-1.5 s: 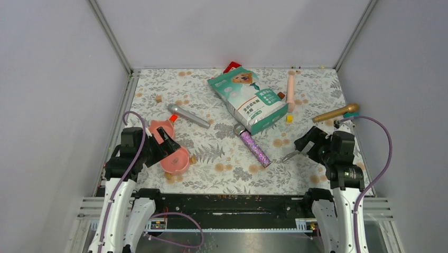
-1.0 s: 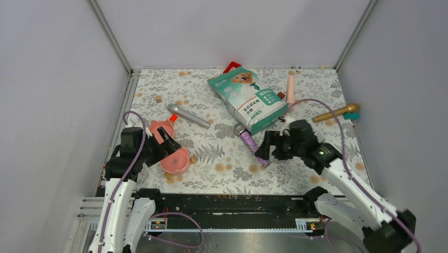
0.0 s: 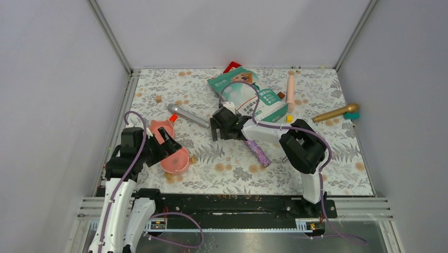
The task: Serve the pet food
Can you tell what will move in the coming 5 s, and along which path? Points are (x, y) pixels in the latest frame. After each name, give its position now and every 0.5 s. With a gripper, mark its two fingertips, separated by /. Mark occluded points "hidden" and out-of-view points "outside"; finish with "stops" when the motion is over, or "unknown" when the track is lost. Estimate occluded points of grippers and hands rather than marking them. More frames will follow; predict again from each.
teal pet food bag: (248, 99) (248, 99) (247, 99) (247, 99) (249, 99) (250, 99) (250, 101) (247, 108) (239, 118) (240, 130) (246, 138)
purple glitter microphone: (252, 145) (269, 141) (285, 136) (294, 135) (299, 137) stops
metal scoop: (302, 150) (307, 148) (312, 146) stops
robot's left gripper: (164, 156)/(180, 146) (164, 156)/(180, 146) (164, 156)/(181, 146) (165, 156)/(181, 146) (165, 156)/(181, 146) (165, 156)/(181, 147) (165, 156)/(181, 147) (165, 156)/(181, 147) (165, 156)/(181, 147) (170, 156)/(185, 147) (185, 144)/(198, 138)
robot's right gripper: (217, 136)/(234, 133) (240, 144)/(259, 143) (264, 139)/(283, 140) (258, 126)/(279, 123) (220, 103)/(231, 88) (222, 101)/(226, 87) (229, 94)/(229, 94) (233, 105)/(233, 105) (222, 102)/(222, 102) (246, 123)/(246, 123) (257, 138)/(257, 138)

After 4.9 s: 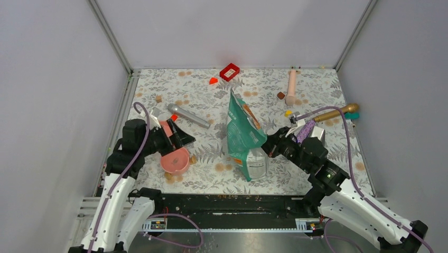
robot's left gripper: (181, 145)/(194, 139) (217, 136)/(231, 135) (236, 126)/(248, 129) (242, 129)/(242, 129) (236, 133)/(236, 133) (238, 133)/(238, 133) (240, 132)/(240, 132) (246, 129)/(246, 129) (246, 130)/(247, 131) (252, 124)/(259, 130) (256, 127)/(256, 127)
robot's right gripper: (255, 138)/(255, 138) (257, 140)/(257, 140) (257, 141)/(257, 141) (264, 140)/(264, 140) (269, 145)/(269, 145) (264, 147)/(280, 141) (262, 131)/(280, 124) (255, 132)/(271, 126) (258, 141)/(261, 139) (270, 138)/(270, 138) (273, 135)/(276, 136)

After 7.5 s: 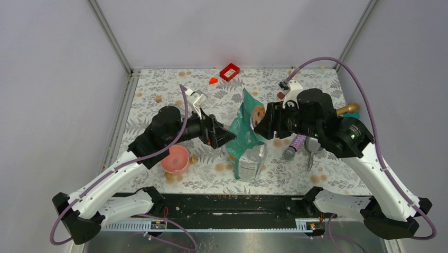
robot's left gripper: (224, 126)/(236, 135) (227, 127)/(239, 135) (232, 118)/(245, 122) (244, 120)/(252, 121) (250, 121)/(252, 121) (252, 122)/(252, 122) (249, 122)/(249, 122) (247, 128)/(247, 128) (247, 130)/(247, 130) (242, 133)/(246, 135) (233, 117)/(247, 120)
robot's right gripper: (255, 129)/(266, 126) (251, 132)/(258, 129) (254, 132)/(255, 131) (254, 132)/(255, 132) (253, 132)/(254, 132) (253, 129)/(258, 128) (251, 125)/(256, 124) (250, 131)/(250, 131) (256, 127)/(256, 127) (255, 125)/(255, 125) (249, 127)/(249, 127)

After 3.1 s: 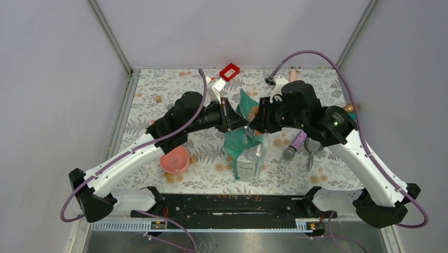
robot's left gripper: (249, 122)/(249, 122) (247, 129)/(247, 129) (247, 131)/(247, 131) (239, 129)/(248, 132) (234, 117)/(247, 119) (239, 120)/(248, 121) (242, 121)/(248, 122) (251, 121)/(251, 121) stops

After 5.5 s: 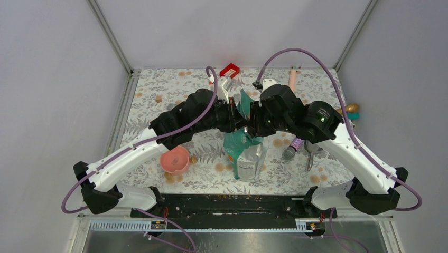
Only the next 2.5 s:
robot's right gripper: (248, 129)/(253, 128) (252, 129)/(257, 128) (253, 132)/(255, 131) (254, 141)/(254, 141) (265, 119)/(265, 119) (244, 127)/(253, 123)

